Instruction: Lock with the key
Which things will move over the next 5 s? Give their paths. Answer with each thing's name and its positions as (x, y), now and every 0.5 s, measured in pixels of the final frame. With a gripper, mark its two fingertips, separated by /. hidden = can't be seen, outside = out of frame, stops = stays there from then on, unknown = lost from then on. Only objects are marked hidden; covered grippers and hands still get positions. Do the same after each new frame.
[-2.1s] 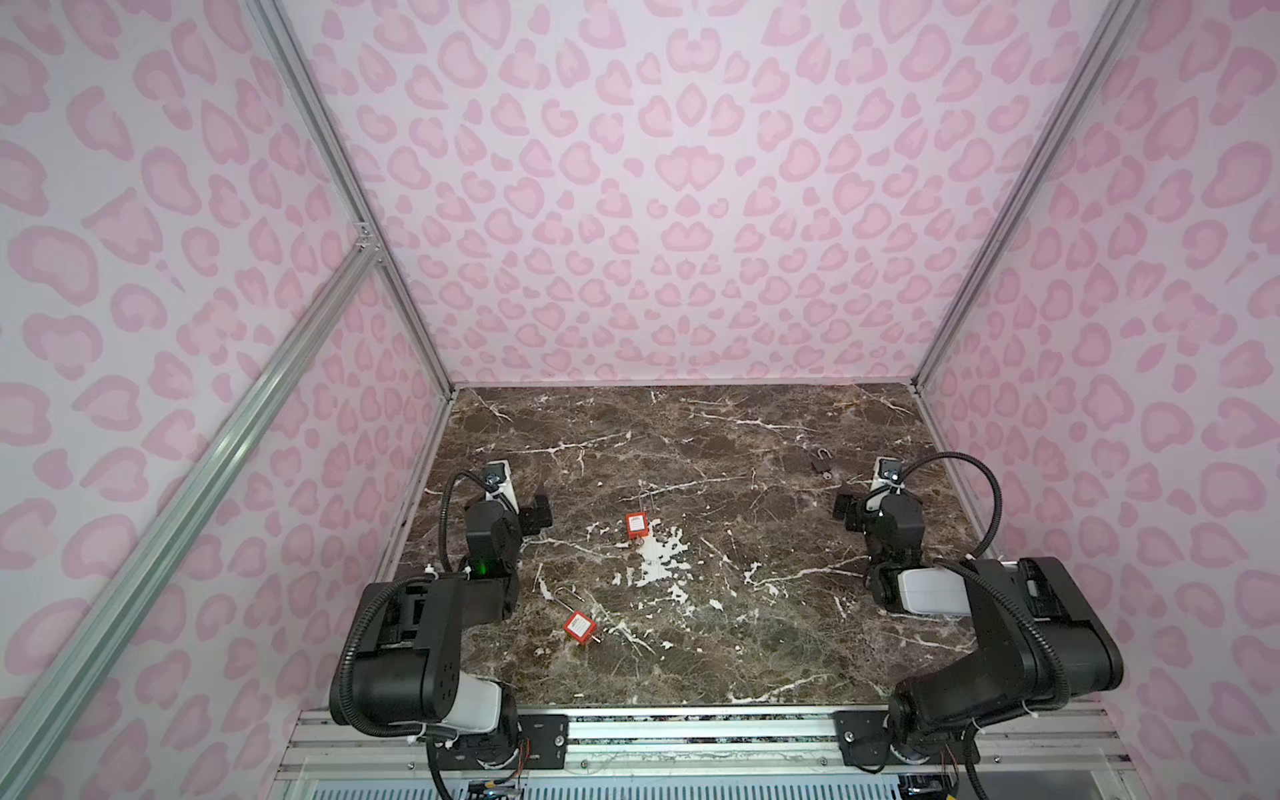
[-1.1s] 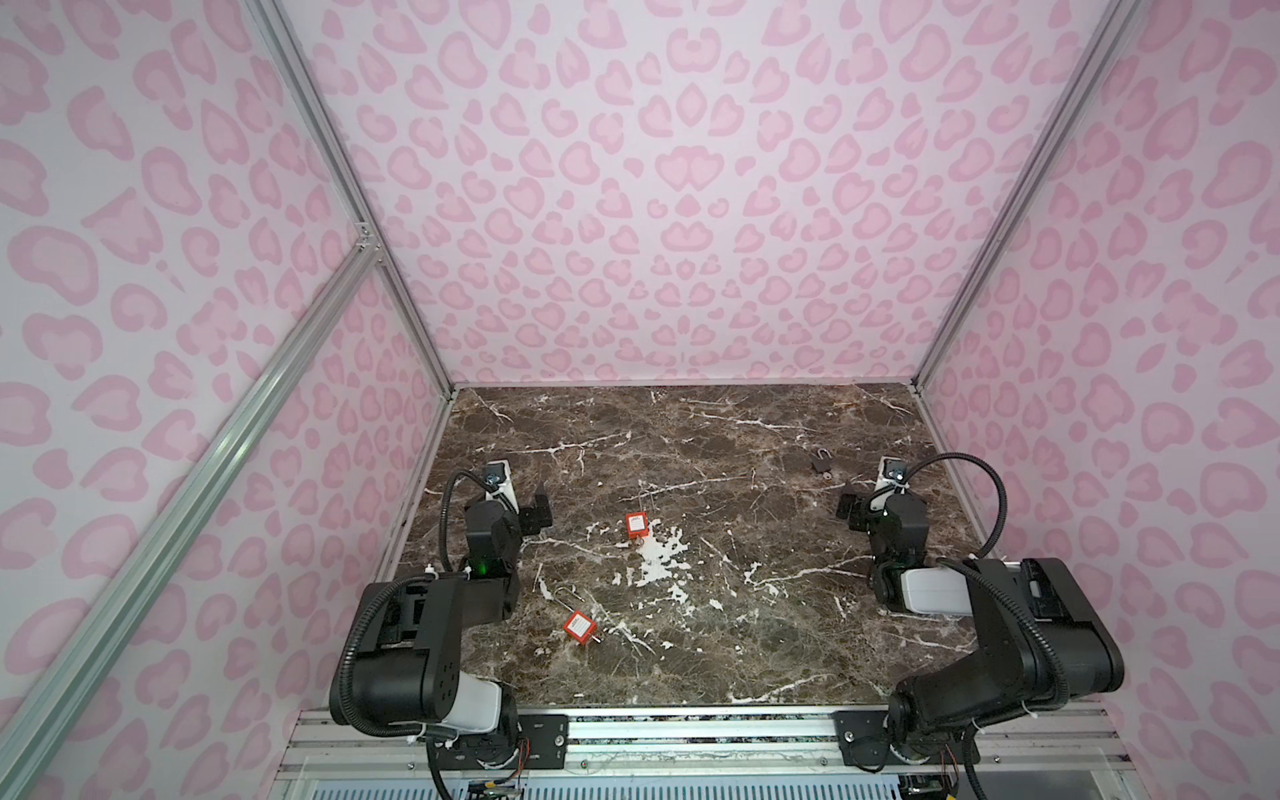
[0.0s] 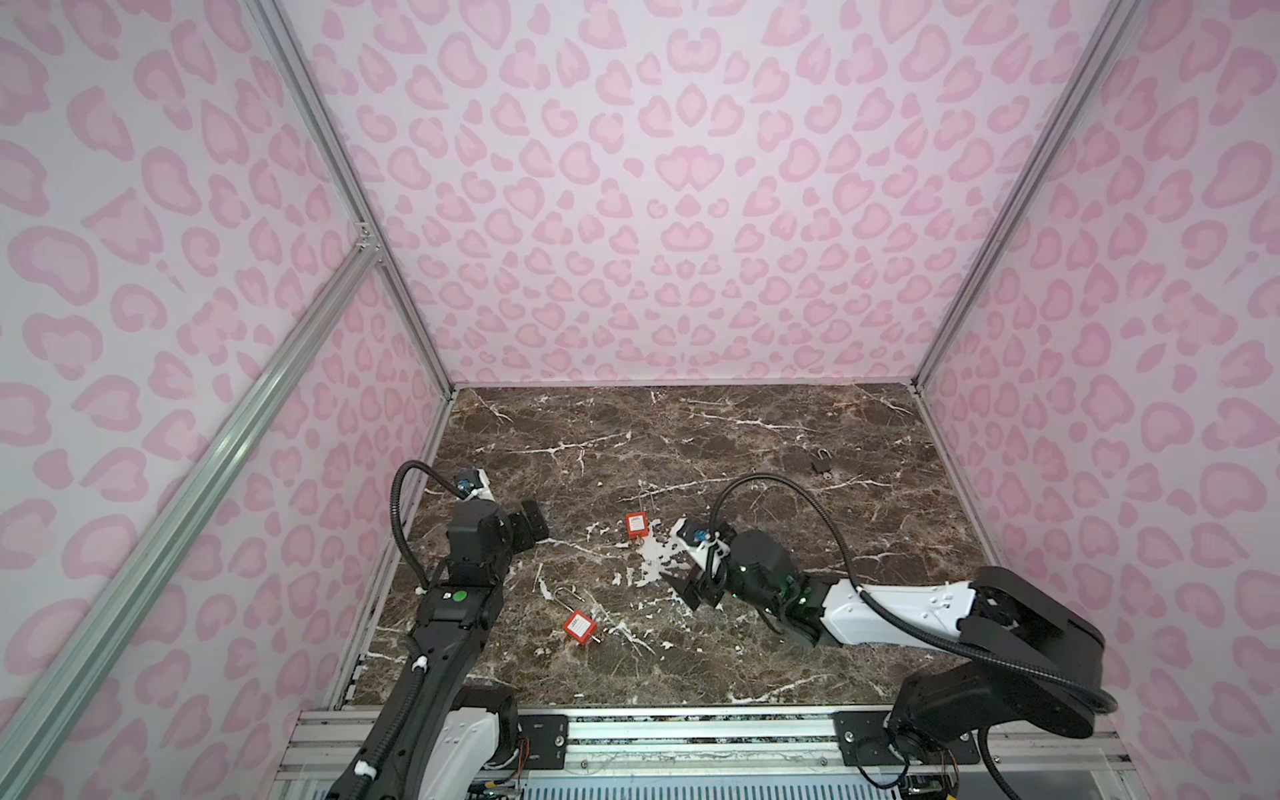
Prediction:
red padlock with long shackle: (576, 624) (576, 624) (576, 624) (576, 618) (572, 616) (619, 541) (640, 516) (656, 504) (657, 489) (658, 473) (661, 458)
small silver key: (594, 640) (594, 640) hidden hidden hidden hidden hidden hidden hidden (682, 482) (686, 470)
robot's left gripper: (481, 518)/(532, 500) (487, 543)/(536, 521) (497, 541)/(542, 518) (501, 543)/(546, 520) (508, 545)/(551, 520) (531, 538)/(568, 511) (603, 519)/(627, 494) (647, 507)/(664, 490) (660, 499)/(665, 494) (660, 477)/(665, 473) (658, 442)/(663, 439)
robot's right gripper: (663, 571)/(693, 527) (595, 648)/(603, 590) (580, 653)/(584, 600) (584, 634)/(590, 600) (582, 628)/(585, 611) (617, 560)/(625, 544) (658, 518)/(667, 505) (658, 518)/(667, 504) (659, 515)/(668, 502) (663, 509)/(689, 481) (672, 447)/(683, 444)

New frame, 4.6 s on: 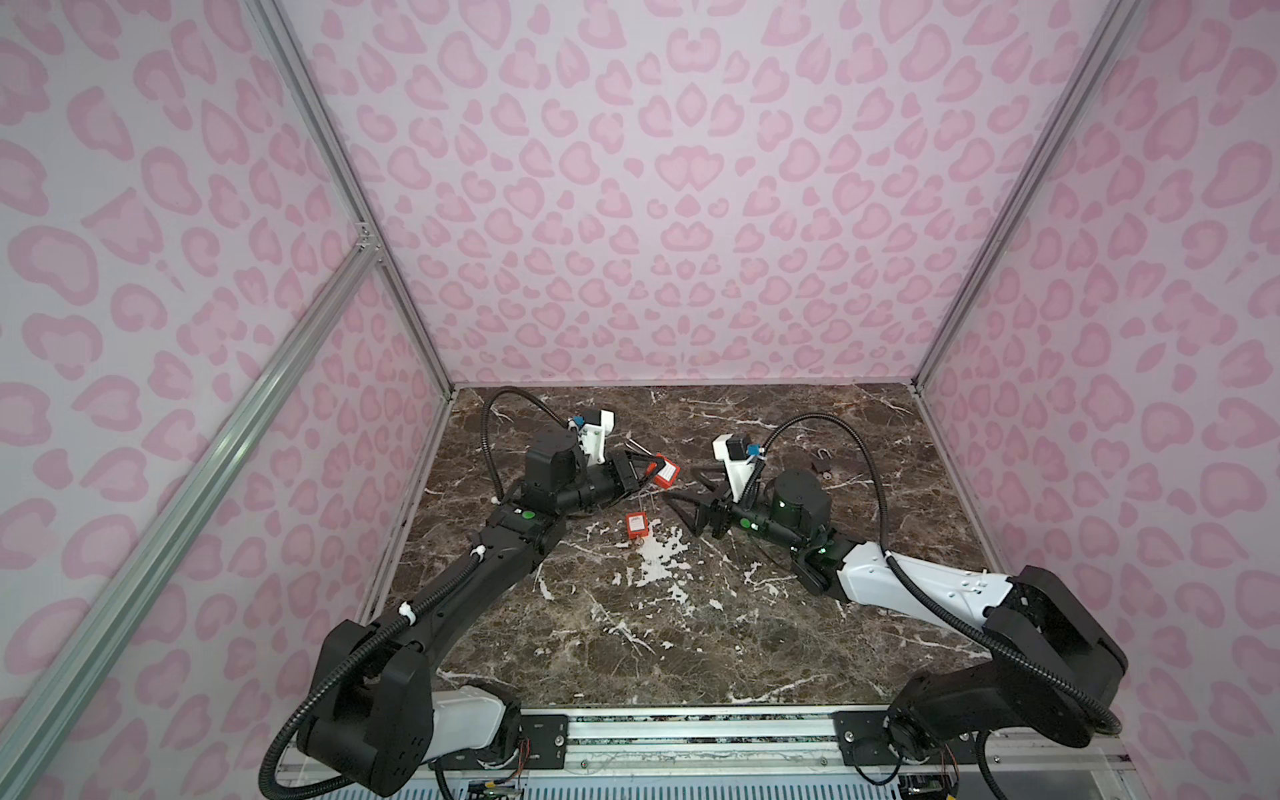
red padlock with long shackle: (658, 470) (662, 455) (666, 439) (667, 430) (664, 431) (659, 435) (655, 438) (650, 440) (648, 439) (648, 435) (666, 426)
small silver key: (682, 482) (687, 467) (691, 451) (693, 442) (691, 443) (687, 447) (682, 450) (676, 452) (674, 452) hidden hidden
robot's left gripper: (657, 466)/(663, 462) (660, 437)/(665, 435) (665, 432)/(669, 430) (666, 432)/(669, 429) (663, 433)/(666, 431) (658, 439)/(661, 437) (655, 443)/(659, 442) (650, 439)/(654, 437) (650, 436)/(654, 434) (650, 435)/(654, 432) (639, 437)/(659, 429)
robot's right gripper: (664, 494)/(689, 472) (670, 441)/(678, 440) (667, 437)/(667, 438) (669, 441)/(668, 442) (668, 441)/(667, 442) (667, 447)/(666, 448) (665, 451)/(664, 452) (676, 439)/(674, 440) (666, 444)/(664, 446) (659, 441)/(658, 442) (671, 433)/(669, 434)

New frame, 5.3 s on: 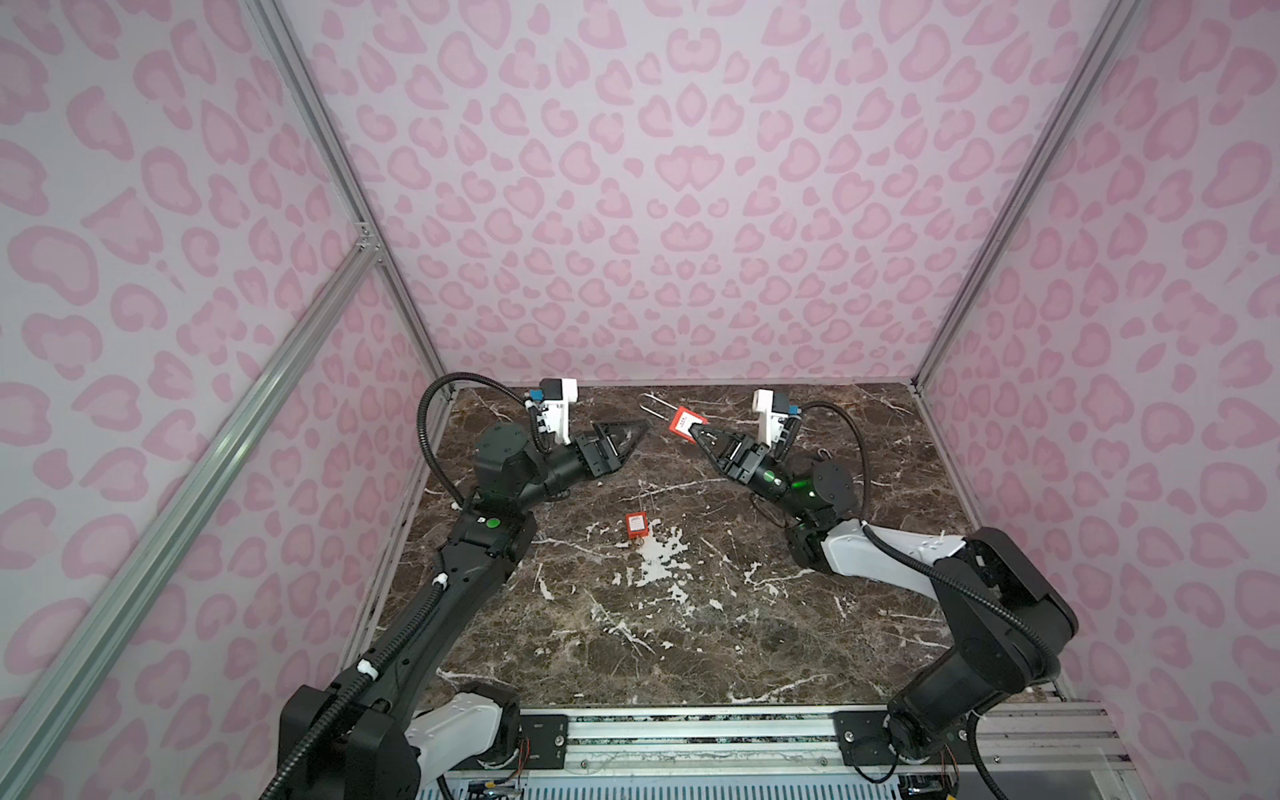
red padlock with long shackle: (680, 420) (690, 436) (686, 454) (689, 442) (688, 439) (687, 436) (686, 431) (687, 432) (689, 437) (683, 441) (676, 436)
robot's left gripper: (627, 431)/(648, 425) (625, 424)/(647, 433) (633, 432)/(647, 439) (640, 436)/(647, 439) (642, 437)/(647, 439) (647, 437)/(648, 438) (648, 432)/(648, 432) (646, 431)/(647, 431) (650, 439)/(650, 440) (652, 443)/(653, 443) (652, 441)/(661, 447)
robot's right gripper: (694, 426)/(692, 426) (705, 440)/(707, 437) (703, 455)/(704, 451) (706, 442)/(706, 438) (703, 440)/(703, 437) (702, 438)/(702, 435) (699, 434)/(699, 431) (700, 432)/(698, 430) (703, 441)/(703, 436) (696, 441)/(695, 438) (694, 430)/(692, 427)

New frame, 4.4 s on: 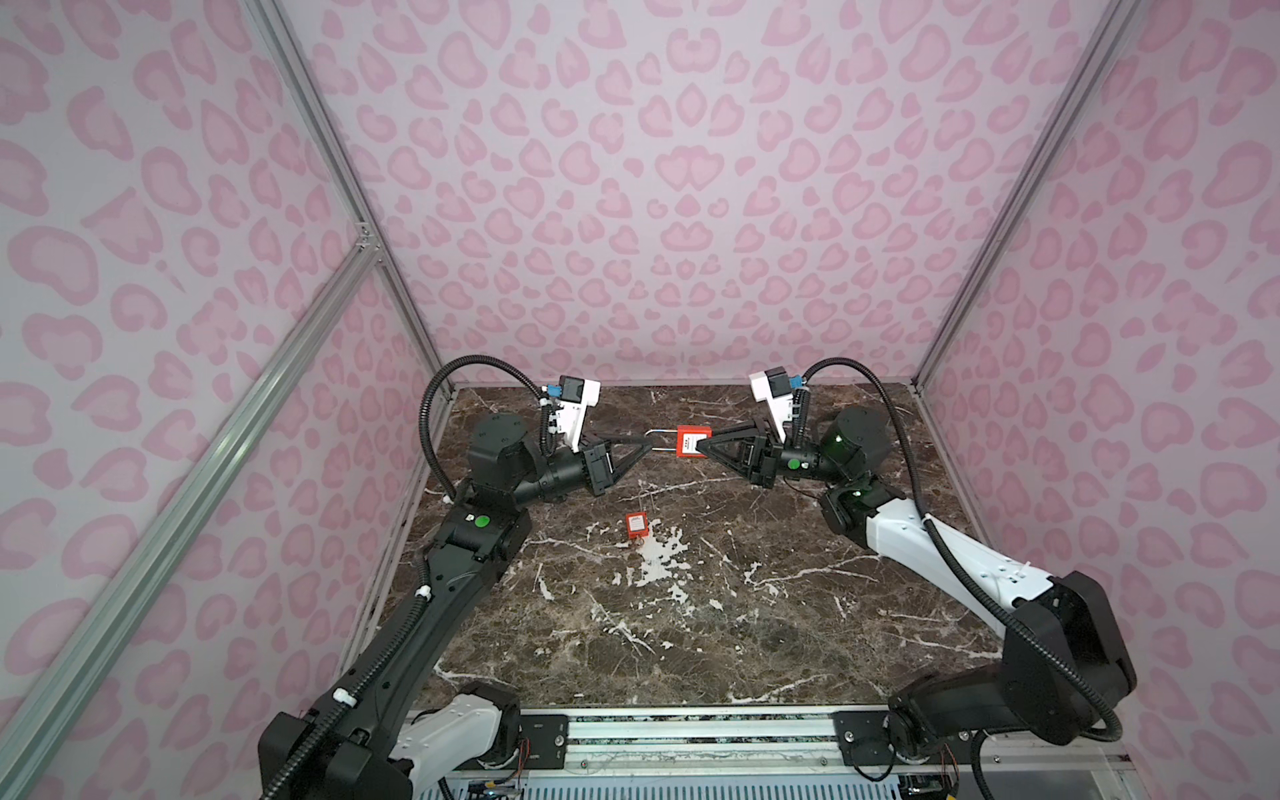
red padlock with long shackle: (684, 442) (678, 437) (671, 432) (665, 428) (661, 431) stops
robot's right gripper: (698, 443)/(697, 439) (692, 433)/(691, 431) (687, 430)/(685, 428) (675, 430)/(673, 428) (672, 433)/(671, 430) (670, 439)/(667, 433) (695, 432)/(685, 425) (684, 443)/(680, 438) (696, 461)/(699, 448) (704, 443)/(707, 430) (700, 425)/(700, 419)

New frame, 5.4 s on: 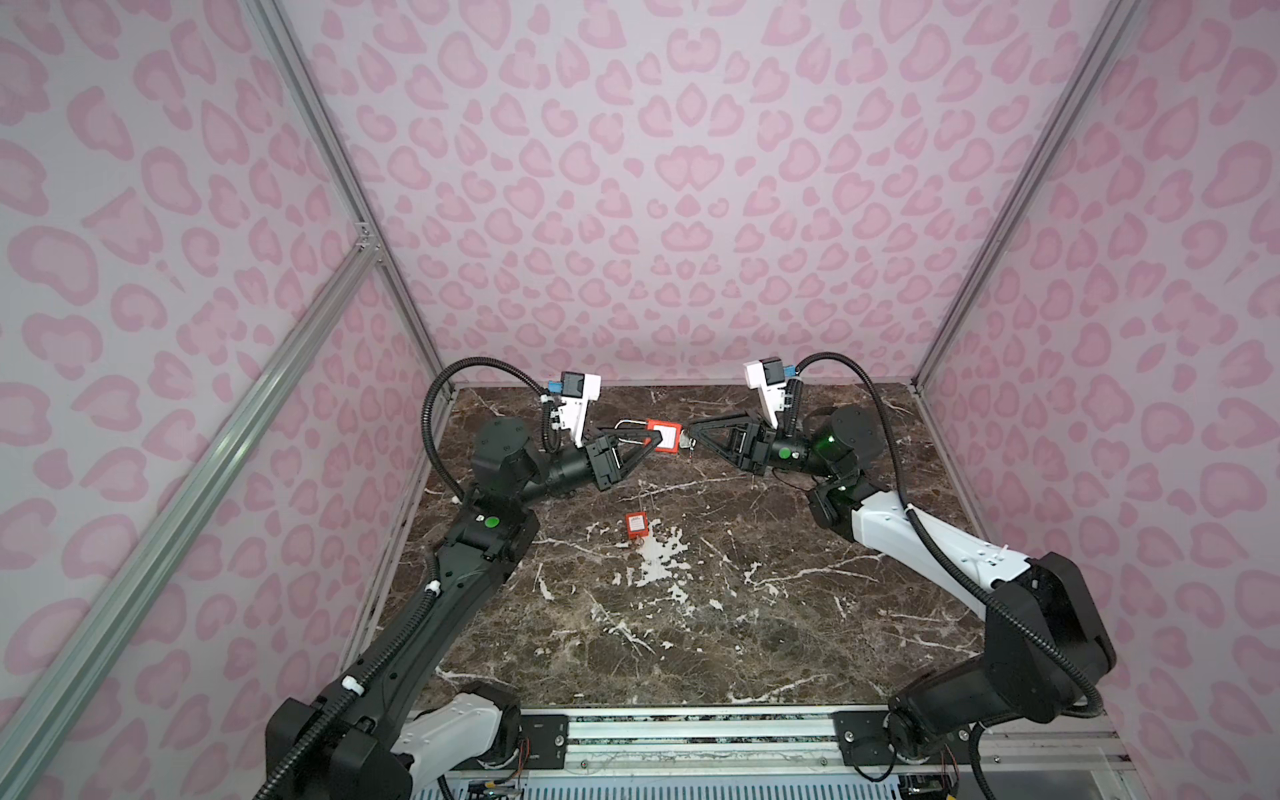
red padlock with long shackle: (654, 436) (656, 438) (657, 439) (657, 443) (658, 459) (675, 520) (686, 558) (691, 577) stops
small silver key: (688, 440) (690, 442) (693, 445) (701, 443) (721, 440) (749, 459) (760, 474) (762, 478) (765, 480) (769, 482) (771, 498)
robot's left gripper: (656, 434)/(660, 436) (656, 435)/(660, 437) (658, 439)/(662, 441) (652, 435)/(657, 436) (658, 459)/(663, 459) (675, 525)/(682, 527) (691, 561)/(697, 564) (692, 579)/(699, 582) (691, 564)/(708, 571) (694, 557)/(711, 564) (698, 549)/(715, 556)
robot's right gripper: (691, 429)/(689, 425) (686, 434)/(685, 434) (698, 439)/(698, 438) (712, 435)/(712, 435) (732, 436)/(732, 436) (750, 464)/(751, 464) (764, 475)/(764, 474) (764, 477)/(765, 477) (767, 476)/(768, 476) (770, 482)/(771, 482) (775, 485)/(775, 485)

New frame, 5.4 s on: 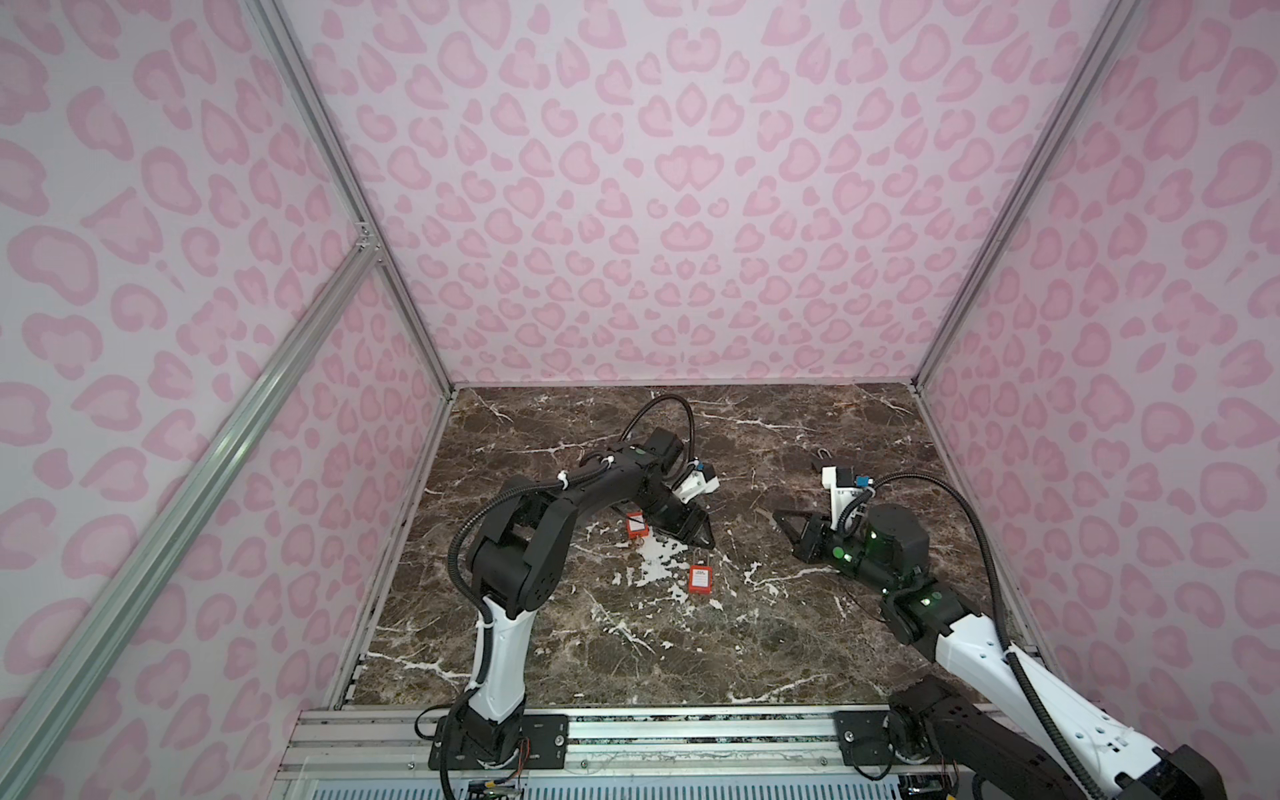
small silver key: (772, 514) (778, 554) (748, 562) (734, 566) (730, 565) (726, 564) (722, 560) (726, 566) hidden hidden hidden
robot's left gripper: (695, 540)/(713, 546) (685, 518)/(703, 524) (672, 520)/(692, 526) (663, 532)/(683, 537) stops
robot's right gripper: (774, 513)/(775, 513) (780, 553)/(781, 554) (751, 565)/(751, 566) (741, 569)/(741, 570) (734, 569)/(735, 570) (727, 567)/(730, 572) (722, 563)/(731, 582) (728, 566)/(732, 575) (716, 559)/(722, 569) stops

